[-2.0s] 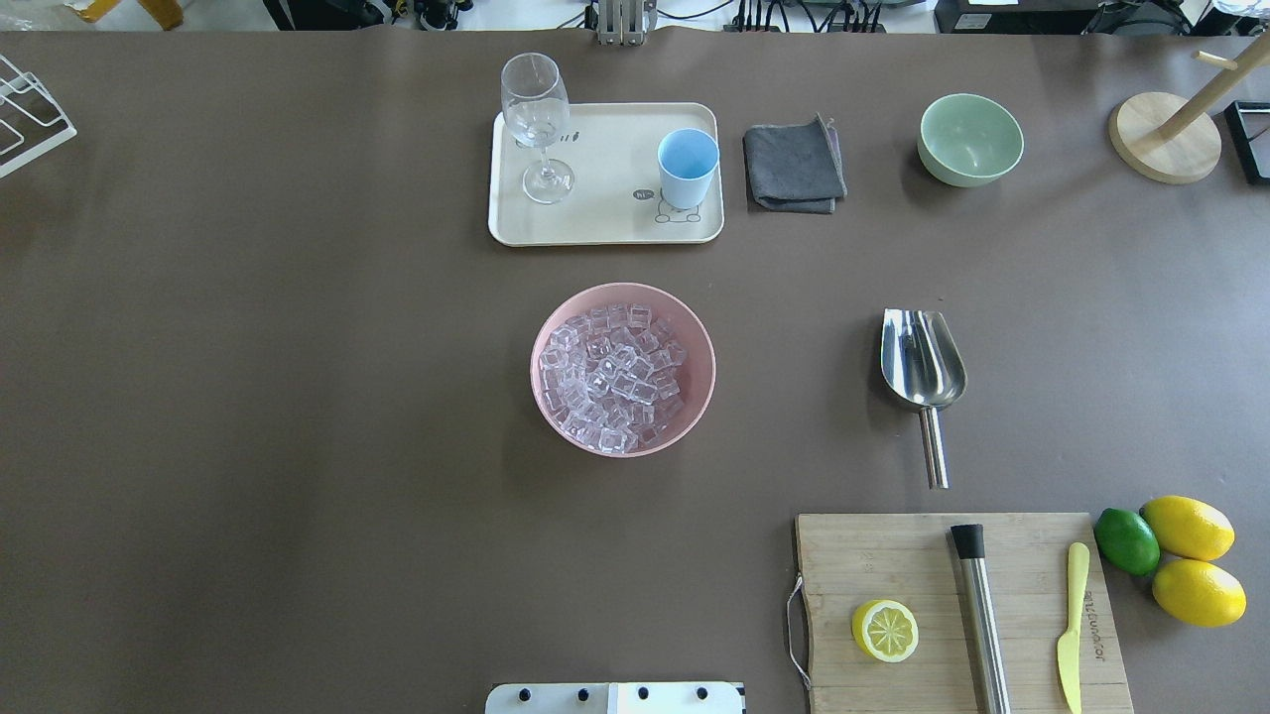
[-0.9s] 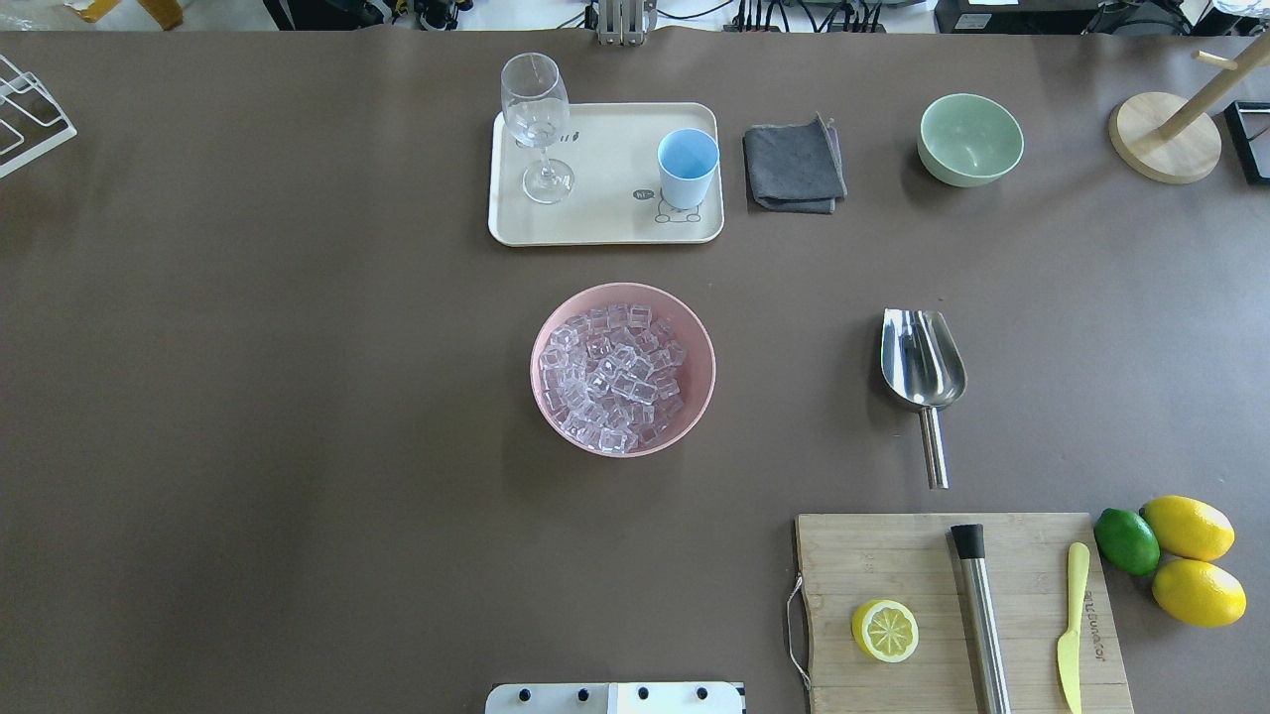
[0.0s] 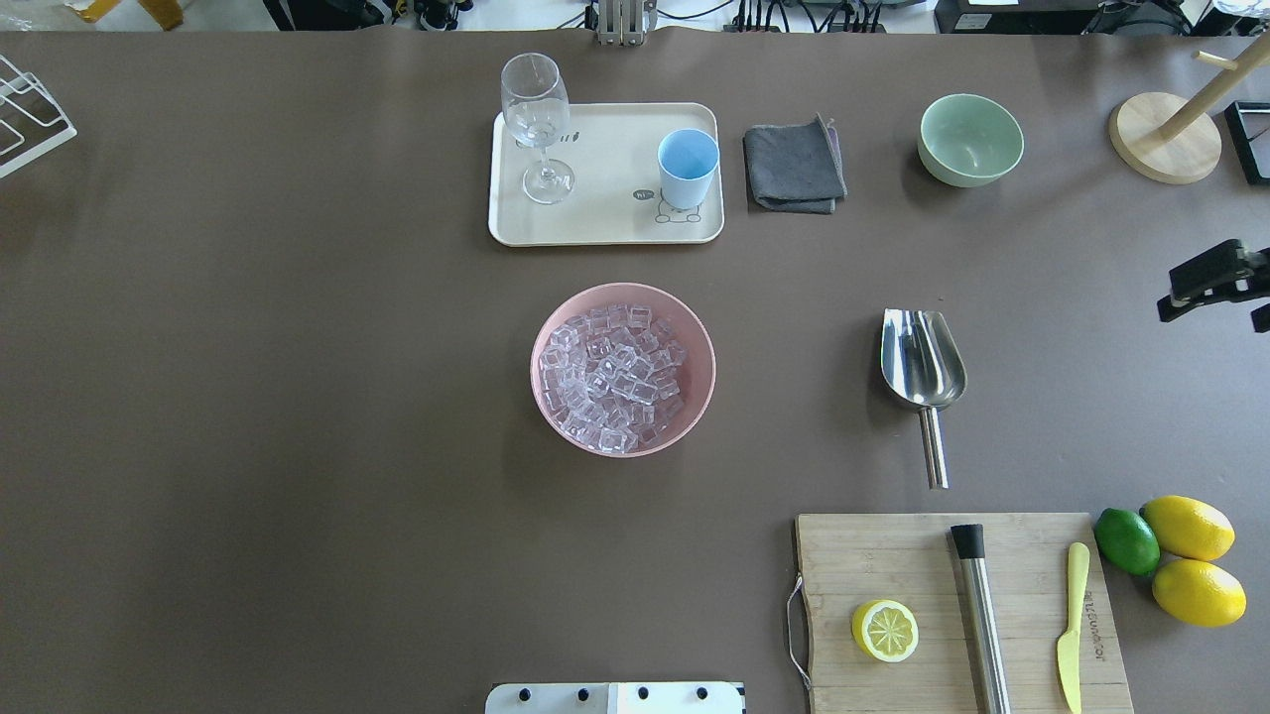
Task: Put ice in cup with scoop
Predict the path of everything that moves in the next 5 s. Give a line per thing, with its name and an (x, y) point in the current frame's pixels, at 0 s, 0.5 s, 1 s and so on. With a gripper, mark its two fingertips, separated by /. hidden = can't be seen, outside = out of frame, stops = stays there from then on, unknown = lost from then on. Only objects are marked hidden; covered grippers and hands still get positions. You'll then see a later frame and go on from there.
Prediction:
metal scoop: (925, 377) (925, 377) (925, 377) (925, 377) (925, 377) (924, 377) (923, 377) (923, 377) (929, 356) (951, 302) (959, 284)
robot's left gripper: outside (52, 319)/(81, 349) (144, 324)/(170, 370) (223, 330)/(240, 385) (328, 353)/(339, 414) (380, 355)/(389, 418) (427, 360)/(439, 426) (454, 356)/(468, 423) (461, 360)/(474, 428) (468, 381)/(478, 449) (469, 379)/(477, 446)
robot's right gripper: (1164, 315)/(1251, 324) (983, 406)/(1066, 411) (923, 439)/(990, 442) (909, 455)/(974, 457) (904, 460)/(967, 461) (905, 466)/(959, 467) (909, 467)/(953, 469) (920, 472)/(937, 472) (927, 458)/(944, 458) (978, 399)/(995, 395) (1029, 364)/(1045, 356)

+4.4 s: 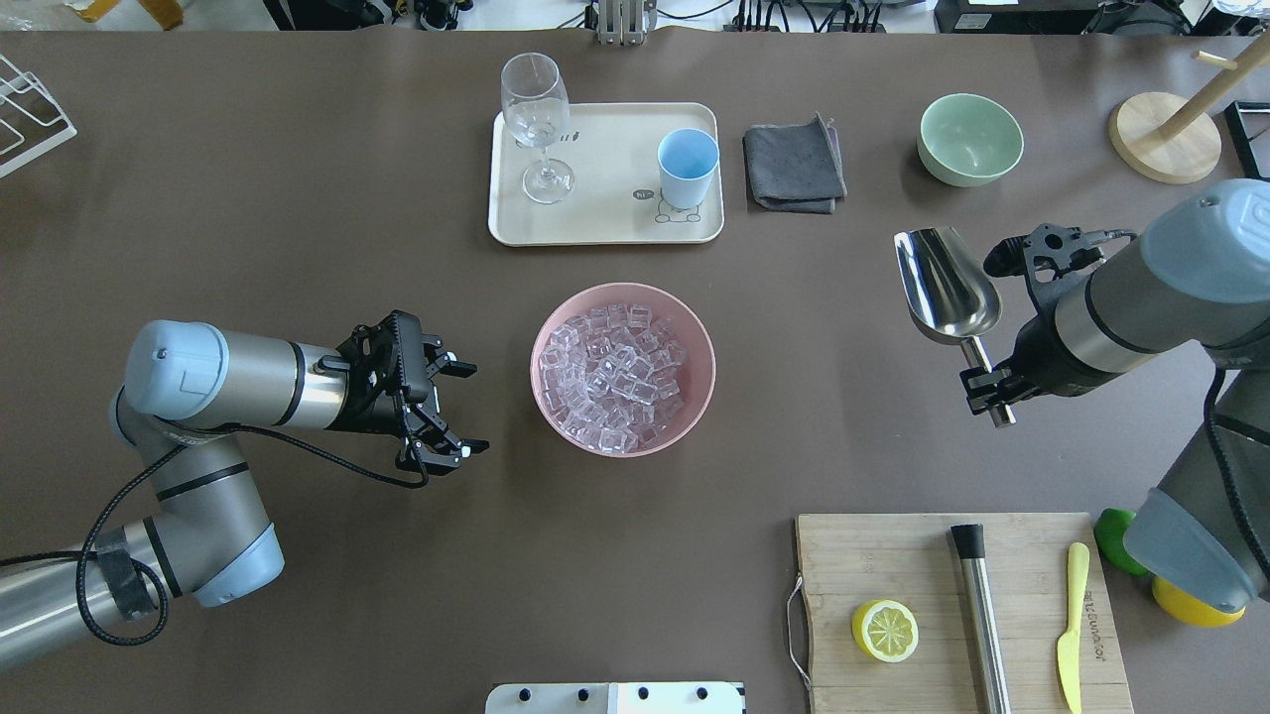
metal scoop: (950, 303) (958, 286) (965, 268) (906, 303) (825, 387) (793, 394) (776, 395) hidden hidden (695, 401) (685, 398)
robot's left gripper: (468, 380)/(478, 448) (469, 379)/(477, 447) (477, 361)/(481, 428) (493, 325)/(494, 394) (505, 338)/(504, 408) (516, 373)/(512, 443) (512, 373)/(508, 444) (508, 362)/(511, 431) (512, 352)/(520, 420) stops
robot's right gripper: (971, 407)/(988, 404) (1025, 365)/(1040, 357) (1049, 357)/(1060, 345) (1020, 371)/(1028, 353) (946, 457)/(954, 438) (879, 466)/(892, 450) (850, 468)/(864, 452) (840, 491)/(852, 472) (822, 478)/(832, 459) (809, 460)/(819, 441) (816, 454)/(825, 435)

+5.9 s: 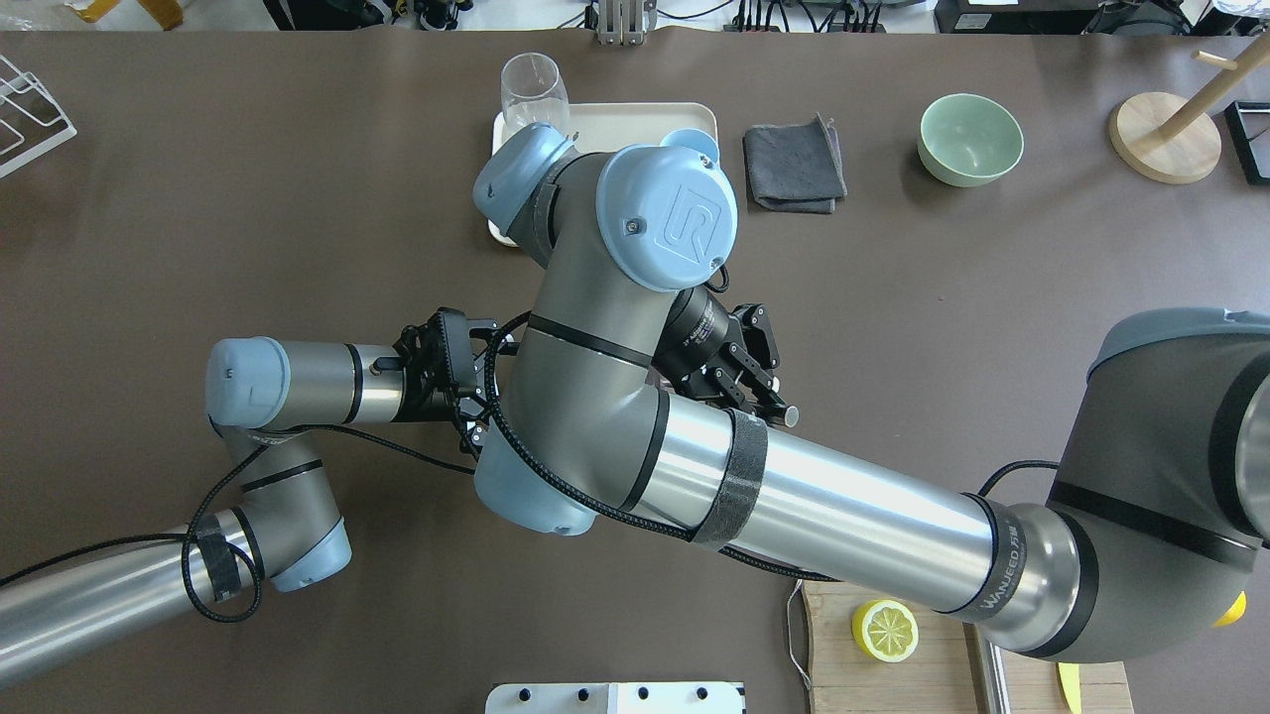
metal scoop: (655, 391) (641, 390) (635, 396) (639, 403) (641, 408) (640, 412) (639, 415) (637, 418) (619, 433) (605, 444) (602, 445)
pink bowl of ice: hidden hidden (607, 372) (610, 378) (610, 382) (614, 386) (626, 392) (637, 399) (620, 410) (596, 406) (599, 403)
clear ice cube: hidden hidden (521, 376) (518, 390) (515, 397) (513, 409) (510, 440) (508, 470) stops
clear ice cube: hidden hidden (543, 408) (551, 422) (555, 431) (571, 459) (614, 519) (657, 579) stops
cluster of clear ice cubes: hidden hidden (560, 378) (566, 389) (569, 397) (574, 403) (590, 410) (605, 416) (591, 433) (579, 444) (576, 444)
robot's left gripper: (526, 358)/(539, 425) (519, 359)/(529, 427) (514, 353)/(523, 421) (503, 353)/(510, 421) (502, 352)/(506, 421) (499, 344)/(502, 413) (500, 344)/(503, 413) (492, 340)/(494, 409) (484, 335)/(486, 403) (477, 329)/(478, 397) (455, 319)/(457, 386)
robot's right gripper: (773, 437)/(782, 419) (750, 429)/(759, 411) (743, 429)/(749, 412) (756, 434)/(760, 416) (757, 431)/(761, 413) (757, 433)/(758, 415) (754, 443)/(755, 426) (748, 447)/(749, 430) (735, 465)/(736, 448) (722, 478)/(722, 460) (714, 481)/(715, 463)

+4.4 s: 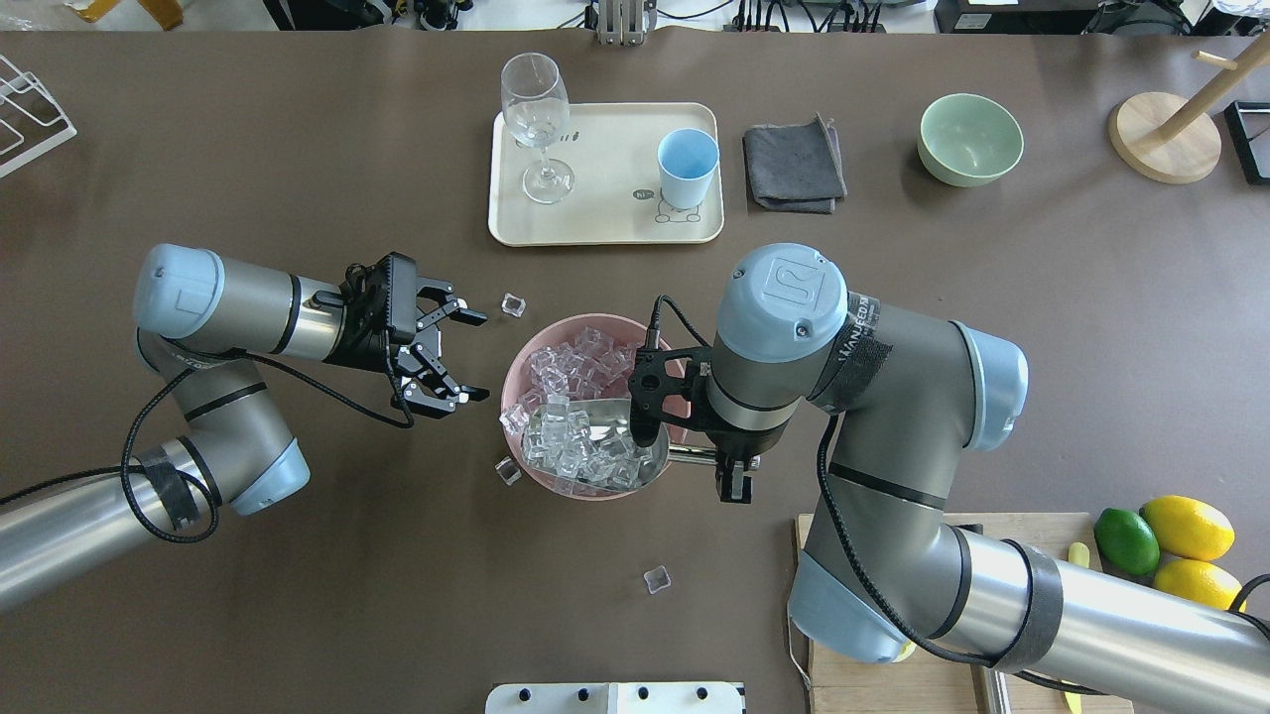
metal scoop: (605, 444) (602, 446) (614, 396) (634, 334) (694, 264) (764, 228) (779, 228) (751, 197) (735, 181) (725, 177) (724, 178)
cluster of clear ice cubes: (579, 444) (576, 446) (587, 391) (609, 323) (674, 249) (747, 211) (763, 213) (740, 183) (723, 165) (705, 153) (693, 150)
robot's left gripper: (479, 330)/(480, 398) (460, 320)/(461, 387) (413, 315)/(417, 382) (341, 336)/(351, 402) (224, 338)/(246, 398) (44, 345)/(89, 387) outside outside outside stops
robot's right gripper: (723, 477)/(723, 459) (715, 482)/(715, 464) (721, 452)/(722, 434) (735, 409)/(740, 392) (767, 361)/(778, 348) (826, 335)/(840, 325) (832, 342)/(849, 333) (796, 312)/(814, 306) (765, 280)/(783, 275) (747, 260)/(765, 256) (747, 259)/(766, 255)

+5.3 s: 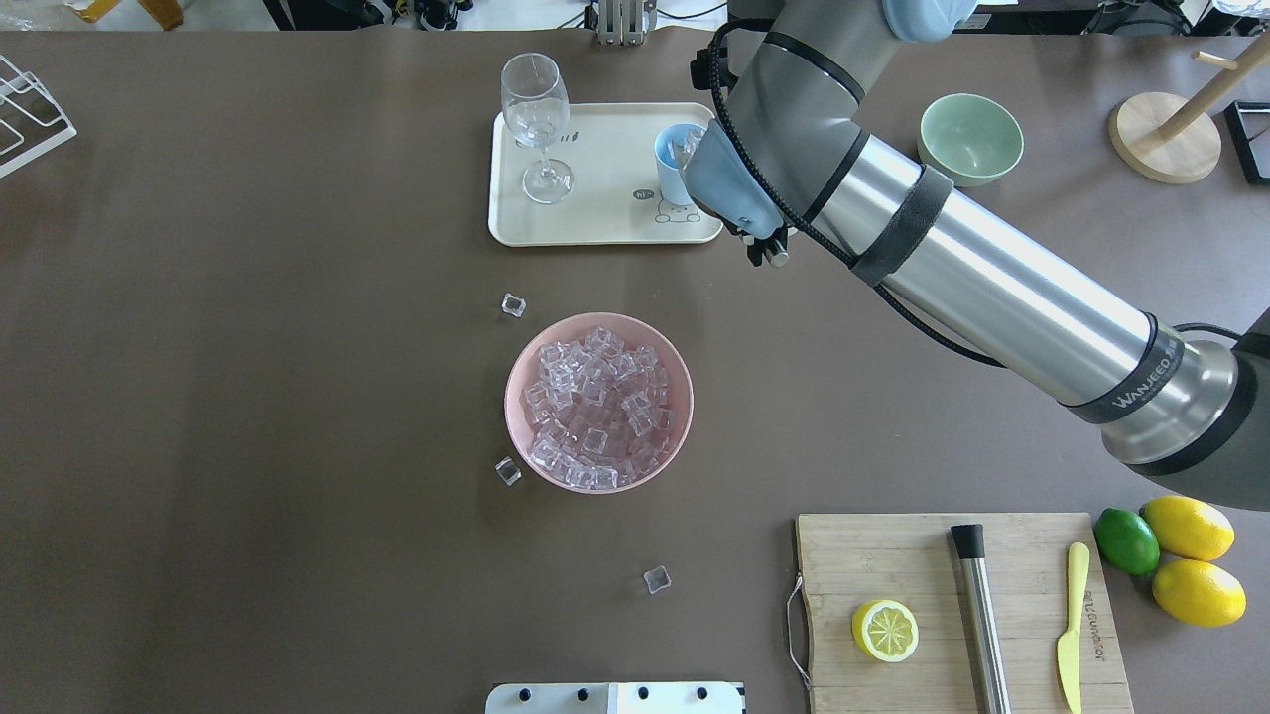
metal scoop: (726, 178) (721, 181) (716, 183) (713, 186) (714, 190) (736, 193) (759, 195) (806, 202) (916, 219) (986, 240) (992, 275)
robot's right gripper: (756, 266)/(774, 262) (768, 279)/(786, 275) (752, 272)/(771, 268) (741, 271)/(761, 266) (749, 274)/(769, 270) (755, 277)/(775, 272) (762, 277)/(782, 271) (857, 295)/(876, 289) (976, 316)/(994, 310) (1022, 341)/(1041, 338) (999, 377)/(1017, 376)

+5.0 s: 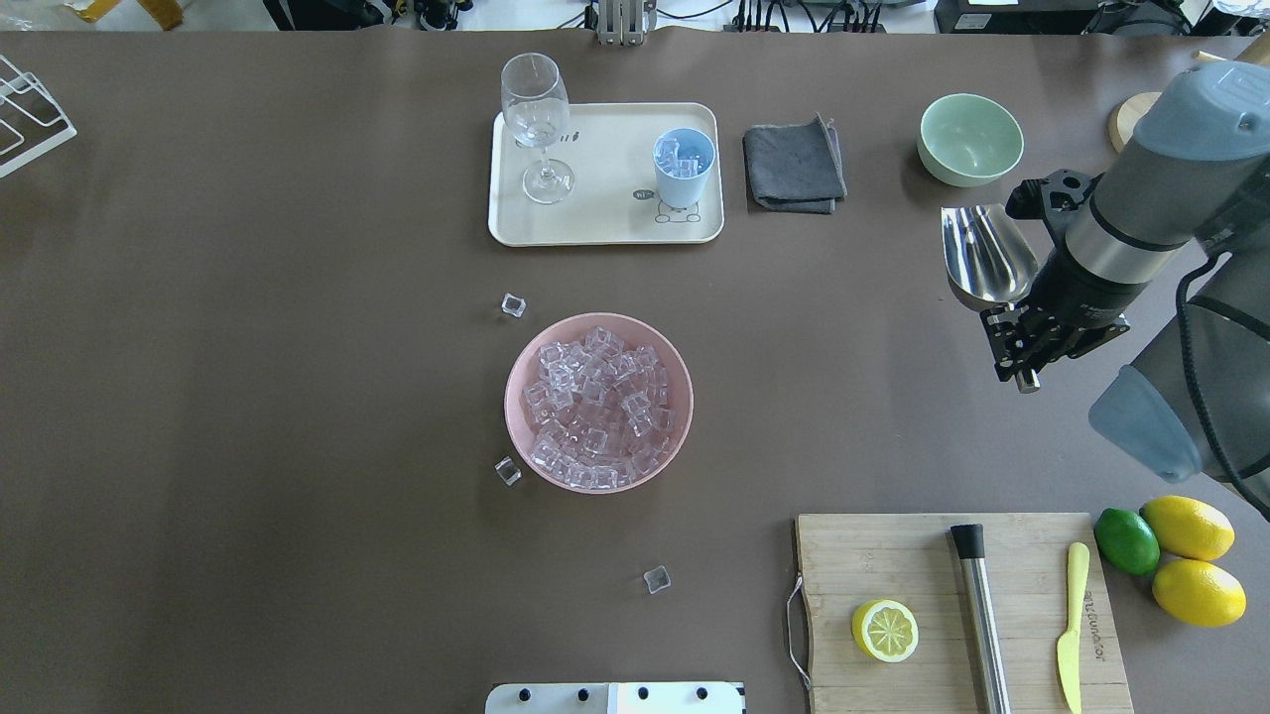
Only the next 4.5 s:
metal scoop: (994, 274) (935, 325) (922, 339) (924, 343) (923, 345) stops
robot's right gripper: (1001, 375)/(1019, 374) (943, 424)/(961, 423) (927, 438)/(945, 437) (931, 438)/(948, 437) (928, 444)/(944, 443) (926, 445)/(943, 445) (922, 446)/(940, 445) (897, 442)/(965, 438) (898, 436)/(971, 432) (991, 386)/(1065, 379)

